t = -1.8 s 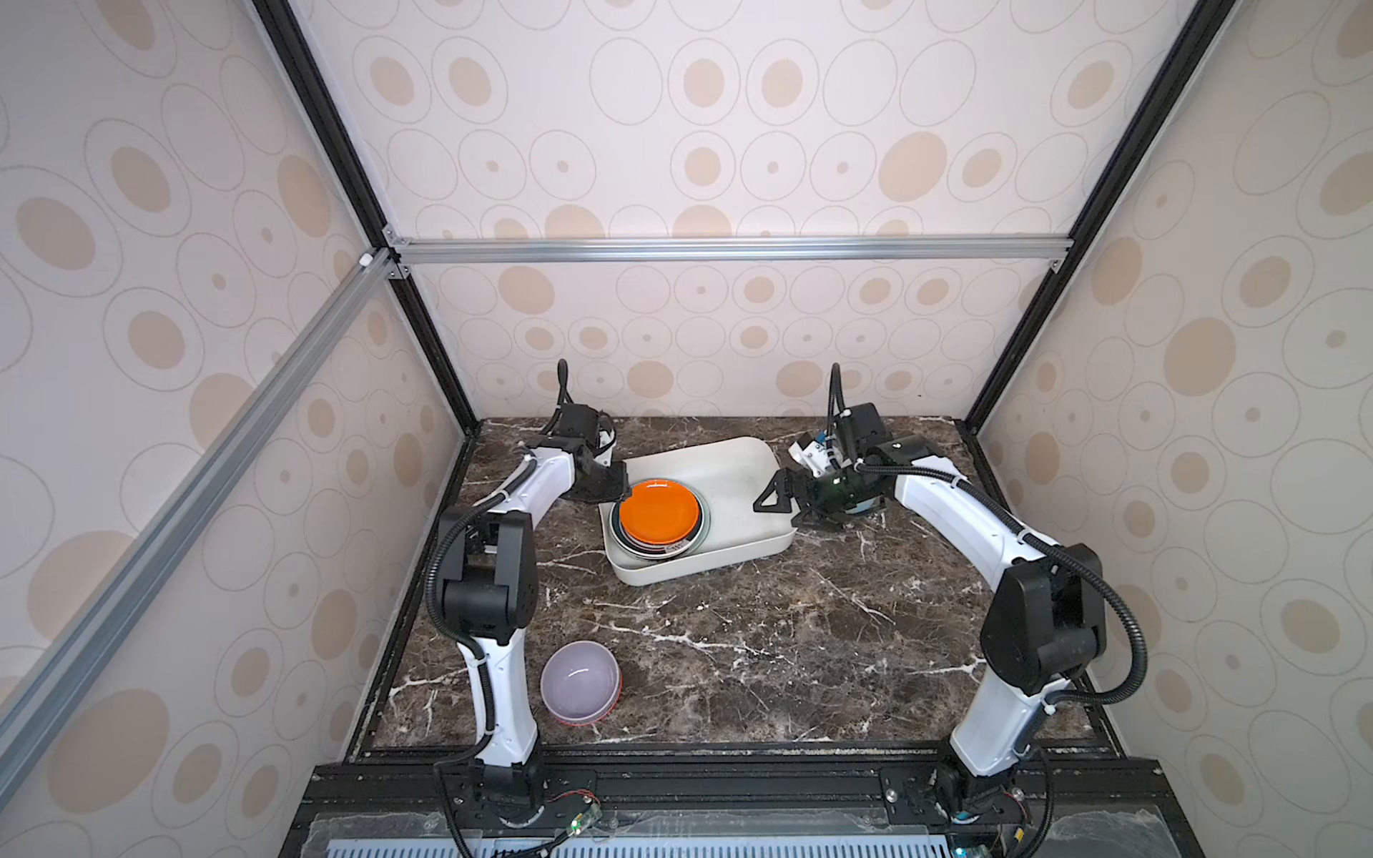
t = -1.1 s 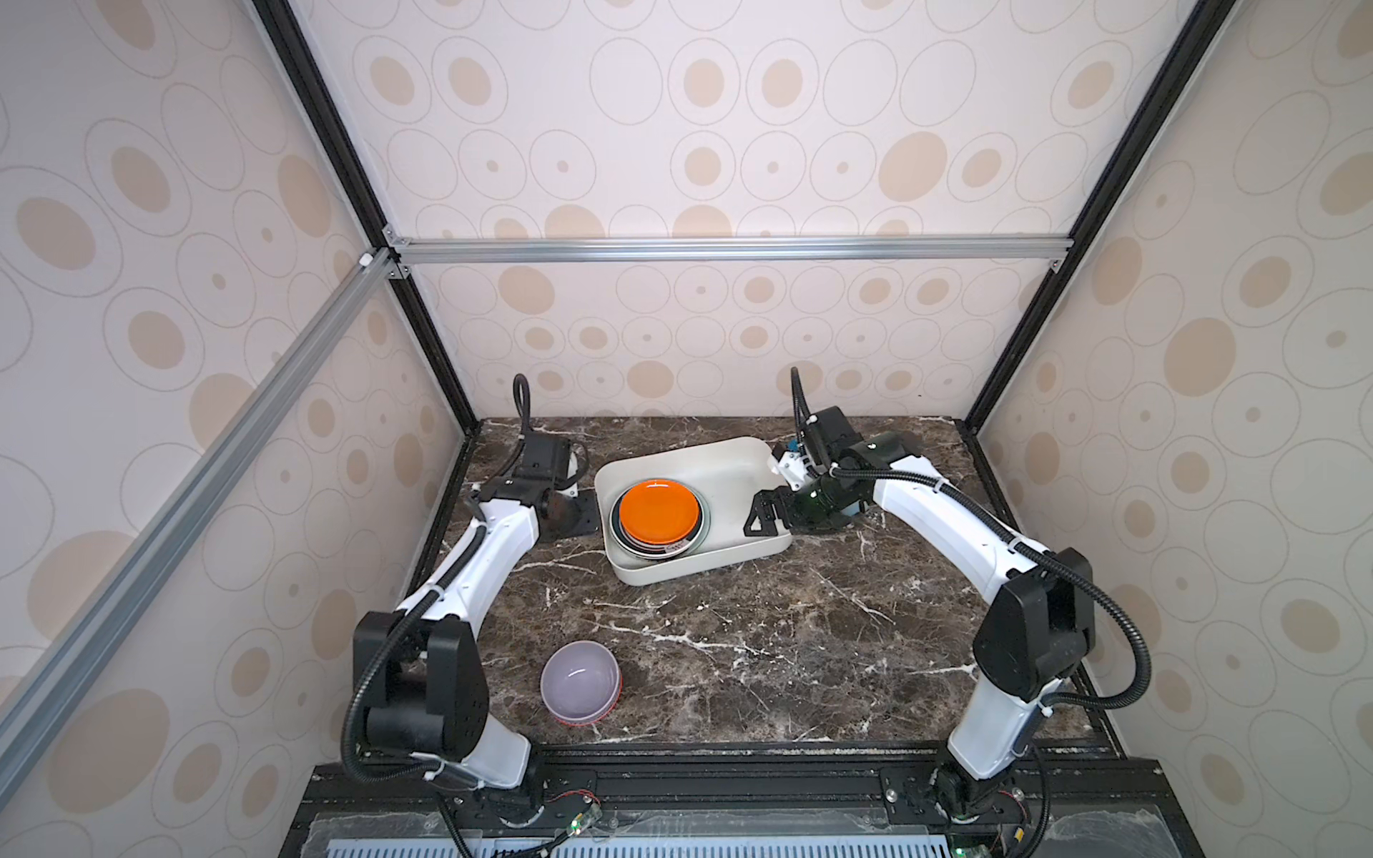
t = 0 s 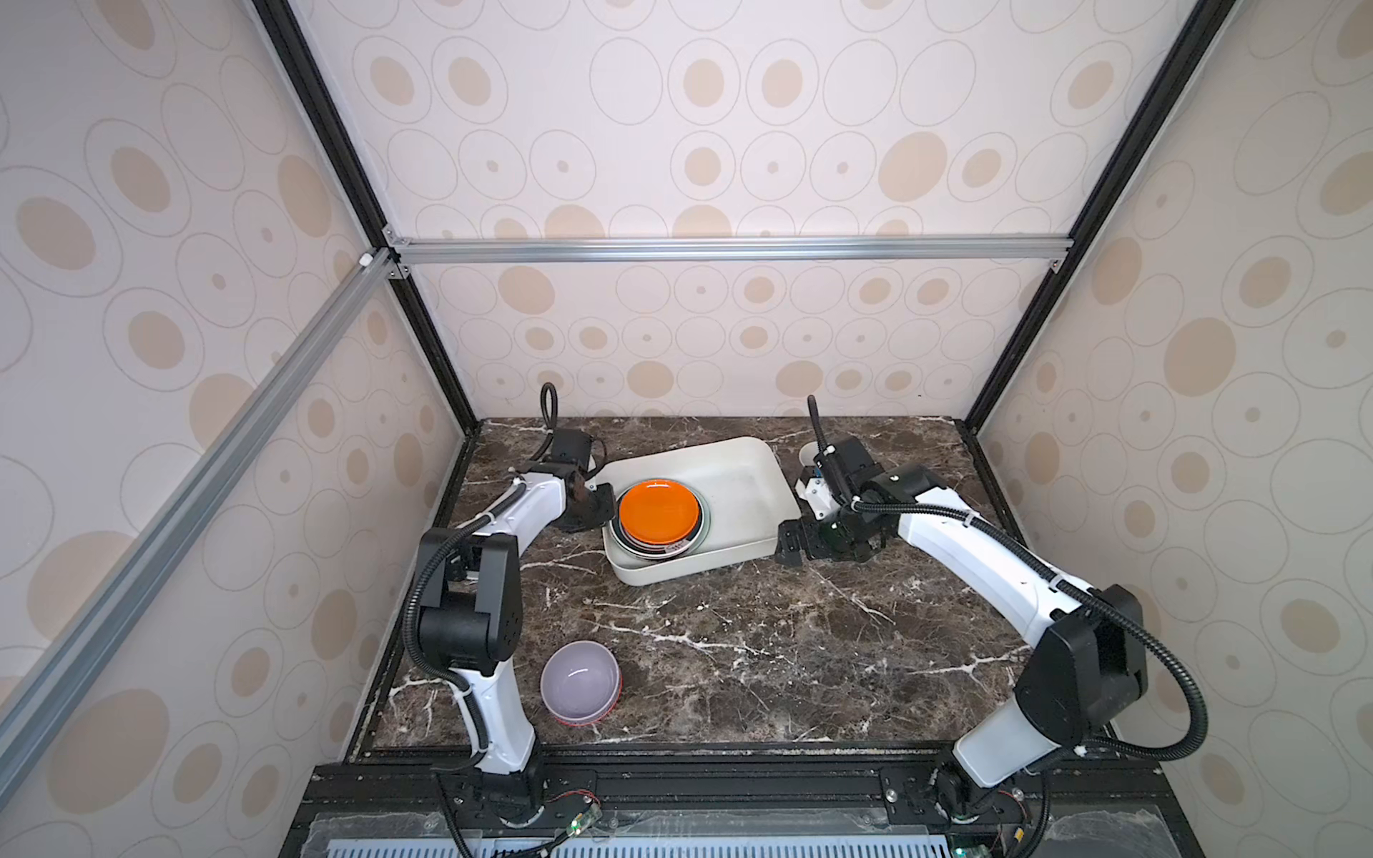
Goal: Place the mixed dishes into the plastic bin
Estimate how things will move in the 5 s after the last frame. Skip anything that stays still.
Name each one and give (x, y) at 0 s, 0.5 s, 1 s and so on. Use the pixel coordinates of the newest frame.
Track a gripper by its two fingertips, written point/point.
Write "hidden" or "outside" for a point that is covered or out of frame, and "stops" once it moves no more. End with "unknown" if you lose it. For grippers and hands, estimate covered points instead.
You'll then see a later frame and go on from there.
light blue mug: hidden hidden (854, 489) (854, 489) (854, 489) (853, 490) (854, 494) (864, 499) (828, 467) (769, 472) (744, 489)
left gripper: (614, 517)/(611, 491) (620, 498)/(618, 474) (624, 487)/(622, 459) (659, 453)/(652, 423) (672, 444)/(667, 412) (718, 454)/(717, 424) (753, 464)/(756, 436) (743, 476)/(748, 446) (725, 480)/(731, 449) (684, 482)/(689, 448) (665, 479)/(669, 447)
right gripper: (777, 558)/(783, 530) (789, 547)/(796, 519) (860, 491)/(869, 461) (858, 468)/(873, 470) (865, 474)/(880, 476) (865, 481)/(877, 485) (867, 489)/(878, 493) (877, 489)/(888, 494) (842, 459)/(853, 465) (783, 465)/(794, 472) (756, 479)/(769, 486)

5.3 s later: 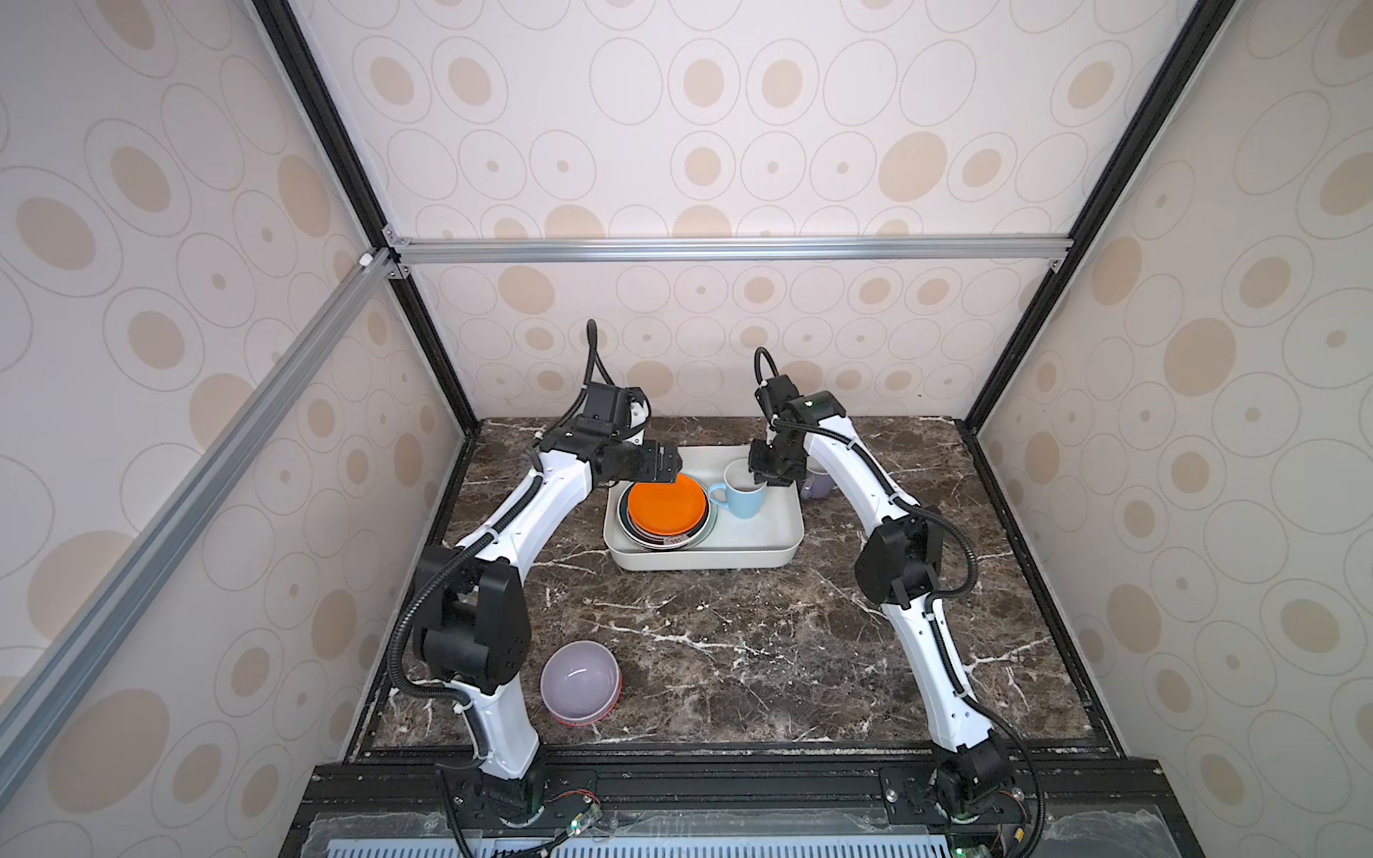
left gripper: (676, 480)/(680, 450) (703, 477)/(709, 449) (734, 483)/(740, 455) (732, 487)/(738, 459) (731, 482)/(737, 462) (729, 479)/(736, 468) (729, 479)/(735, 470) (720, 472)/(726, 464) (701, 463)/(707, 454) (704, 462)/(711, 448) (716, 466)/(722, 446)
right gripper: (753, 474)/(770, 483) (746, 474)/(767, 481) (779, 450)/(796, 457) (817, 478)/(828, 461) (831, 480)/(840, 458) (839, 481)/(848, 457) (845, 483)/(853, 458) (846, 485)/(853, 459) (844, 485)/(852, 459) (845, 493)/(853, 465) (850, 511)/(857, 480)

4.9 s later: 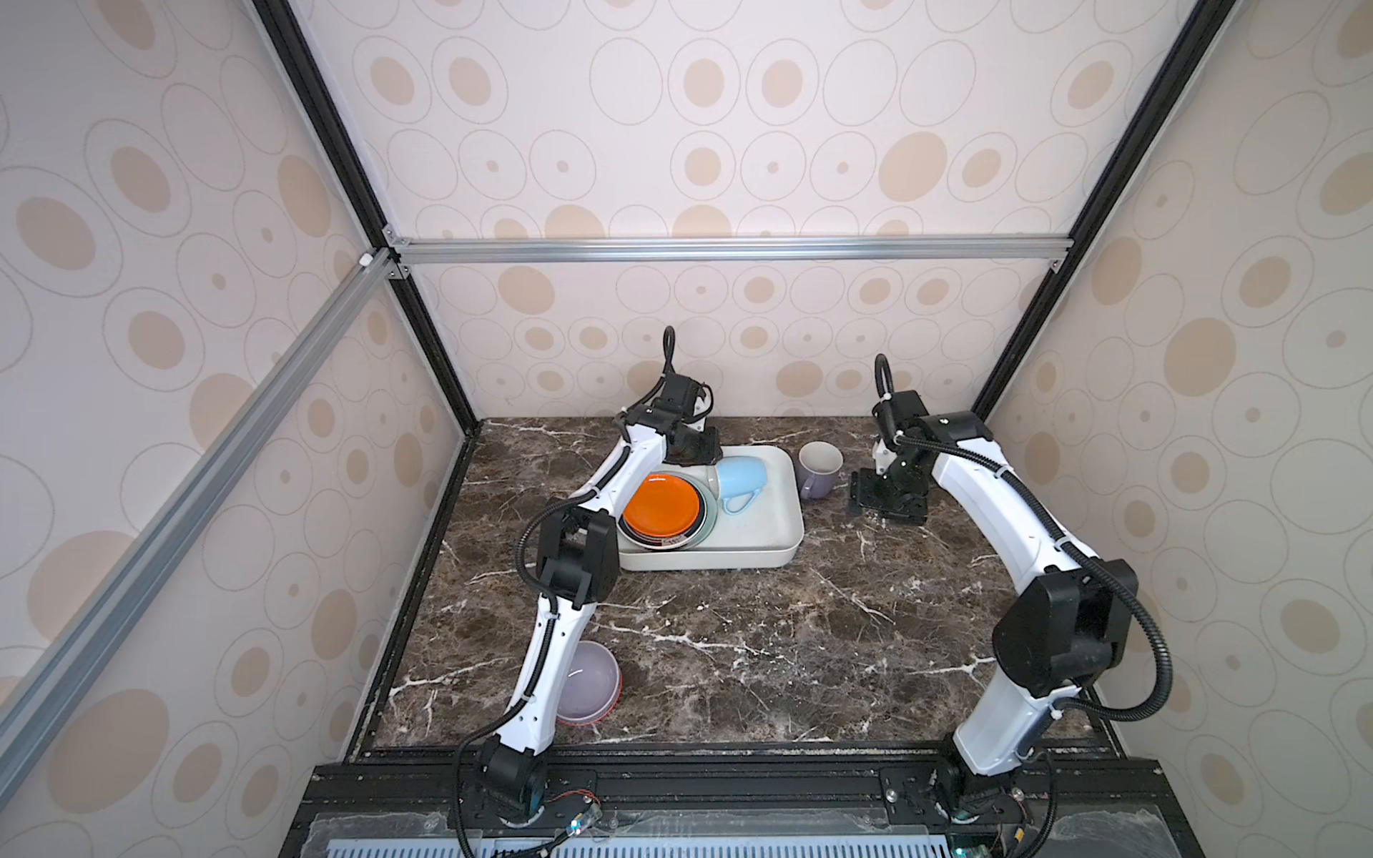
left gripper: (714, 463)/(721, 444) (722, 476)/(727, 456) (728, 479)/(733, 460) (732, 476)/(738, 457) (737, 473)/(743, 455) (742, 474)/(749, 458) (748, 474)/(756, 460) (746, 473)/(755, 461) (737, 472)/(745, 461) (733, 472)/(741, 462) (726, 475)/(735, 466)
right gripper: (850, 508)/(856, 478) (853, 519)/(859, 489) (858, 525)/(865, 494) (866, 527)/(874, 496) (874, 529)/(882, 497) (878, 528)/(886, 496) (879, 528)/(886, 497) (880, 537)/(886, 505) (876, 548)/(884, 515) (875, 556)/(884, 522) (875, 562)/(884, 528)

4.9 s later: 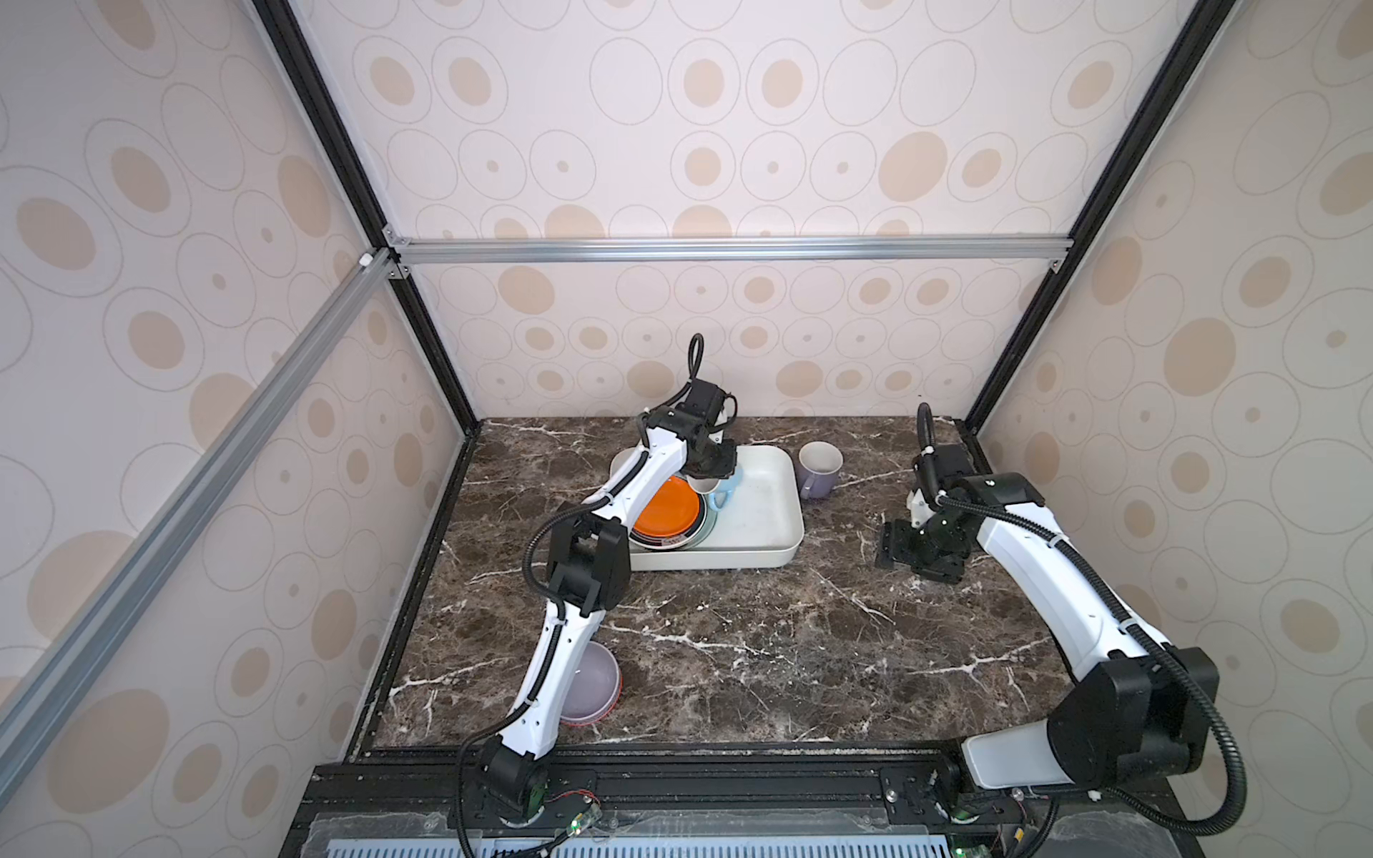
left gripper: (725, 476)/(734, 468) (732, 468)/(740, 457) (737, 466)/(746, 455) (746, 468)/(752, 453) (751, 461)/(758, 443) (755, 461)/(761, 443) (729, 433)/(735, 411) (646, 486)/(646, 457) (625, 510)/(625, 482) (617, 529)/(621, 511) (610, 551)/(616, 532)
right gripper: (875, 562)/(884, 528) (875, 564)/(884, 530) (875, 564)/(884, 530) (880, 573)/(888, 536) (881, 573)/(890, 536) (882, 571)/(890, 536) (868, 543)/(878, 508) (822, 512)/(827, 485) (791, 518)/(795, 490) (787, 534)/(788, 508) (787, 555)/(786, 530)

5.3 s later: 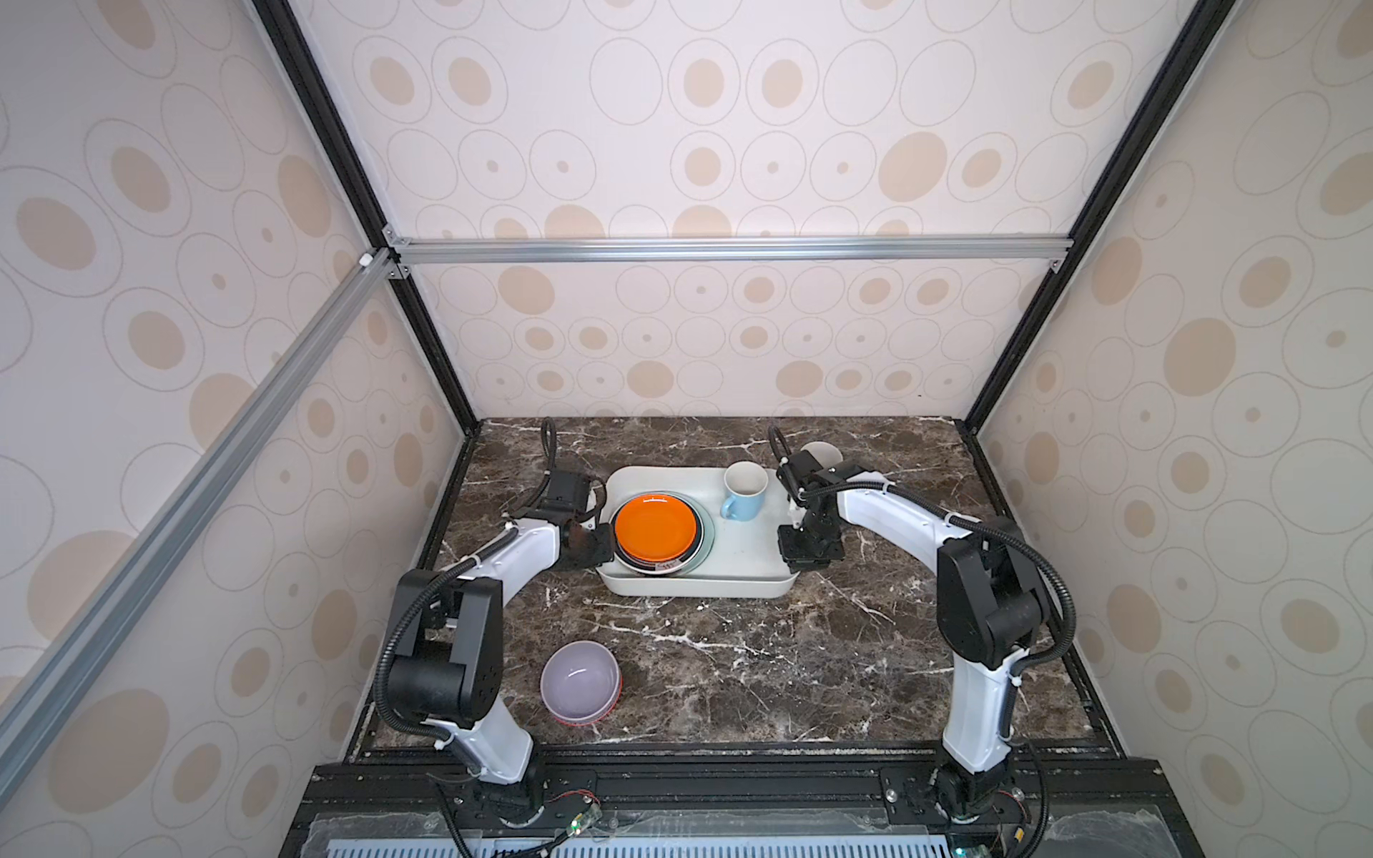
left gripper: (607, 562)/(614, 543) (612, 530)/(616, 507) (617, 498)/(617, 471) (673, 482)/(674, 455) (727, 475)/(730, 450) (733, 478)/(738, 454) (735, 482)/(742, 458) (734, 487)/(742, 464) (731, 494)/(739, 472) (728, 499)/(735, 485) (725, 500)/(732, 490)
right gripper: (787, 566)/(785, 543) (802, 532)/(803, 507) (817, 498)/(820, 471) (830, 481)/(834, 453) (836, 469)/(841, 443) (836, 463)/(841, 437) (834, 459)/(841, 438) (825, 461)/(835, 455) (820, 461)/(831, 466) stops

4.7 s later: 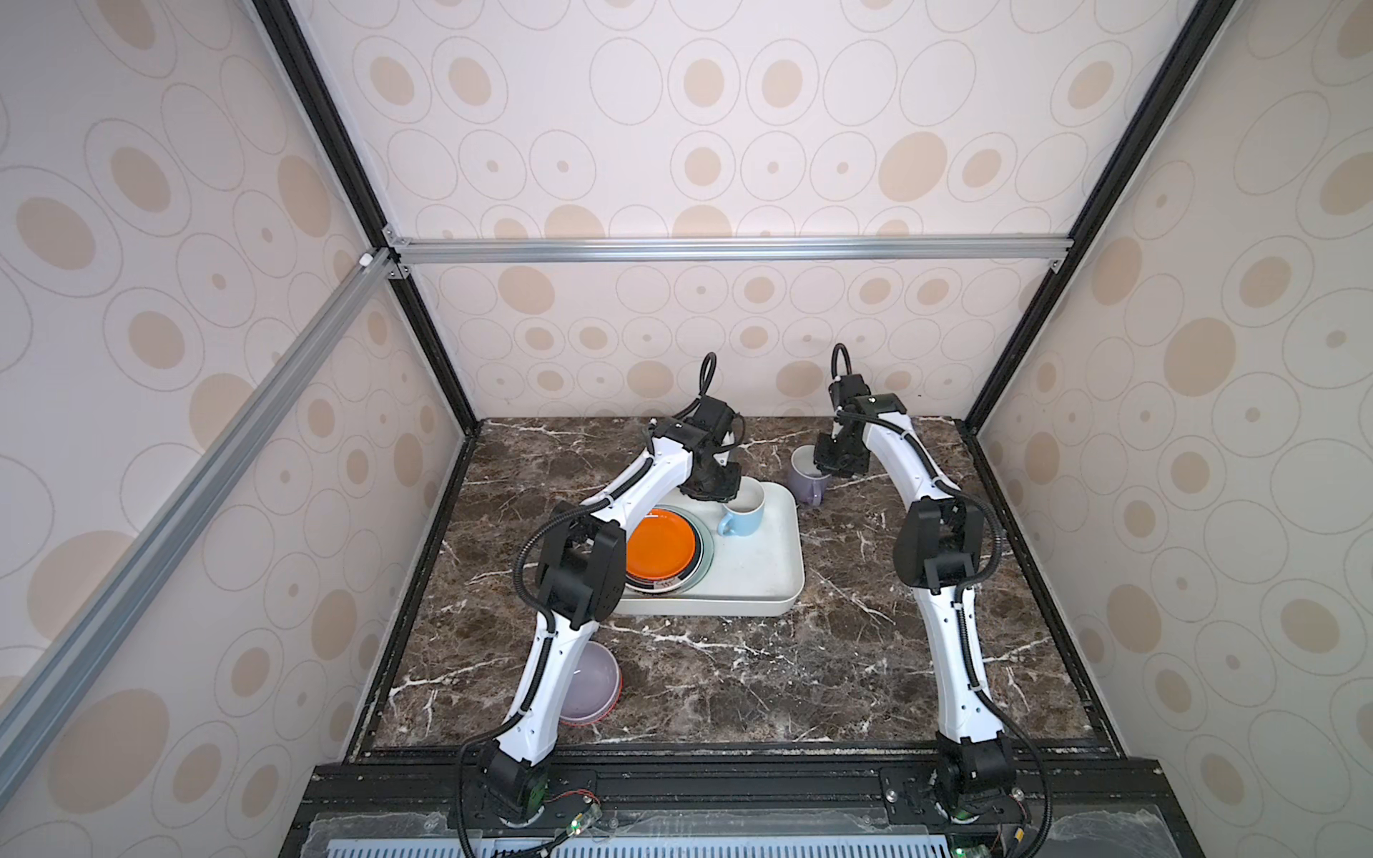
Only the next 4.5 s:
purple mug: (809, 474) (810, 476) (812, 479) (813, 480) (813, 480) (813, 480) (812, 482) (811, 484) (786, 504) (777, 522)
left gripper: (727, 500)/(734, 489) (724, 500)/(730, 490) (721, 500)/(727, 491) (717, 500)/(725, 490) (724, 490)/(731, 470) (726, 459)/(731, 430) (725, 470)/(734, 441) (725, 500)/(741, 472) (716, 519)/(733, 488) (706, 527)/(723, 494)
right gripper: (815, 465)/(826, 472) (817, 469)/(827, 476) (818, 474)/(828, 480) (820, 476)/(828, 483) (821, 476)/(830, 483) (822, 476)/(830, 483) (822, 475)/(830, 482) (822, 474)/(830, 481) (795, 491)/(805, 498) (784, 509)/(794, 515)

